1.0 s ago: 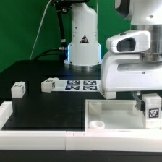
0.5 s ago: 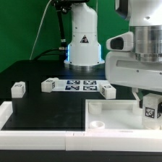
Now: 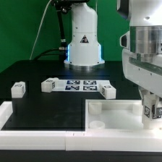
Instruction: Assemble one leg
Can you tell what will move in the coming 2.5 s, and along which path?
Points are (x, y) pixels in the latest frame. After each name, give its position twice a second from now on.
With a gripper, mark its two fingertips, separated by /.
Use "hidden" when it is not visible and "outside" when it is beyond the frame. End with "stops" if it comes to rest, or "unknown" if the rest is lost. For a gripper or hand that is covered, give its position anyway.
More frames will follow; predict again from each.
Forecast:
white table leg with tags: (152, 112) (153, 112) (153, 112) (153, 112) (145, 112) (132, 110)
white square tabletop: (122, 118) (122, 118) (122, 118) (122, 118) (117, 117) (107, 114)
gripper: (150, 108)/(157, 113) (144, 105)/outside (137, 108)/outside (138, 110)/outside (143, 109)/(158, 111) (127, 105)/(138, 110)

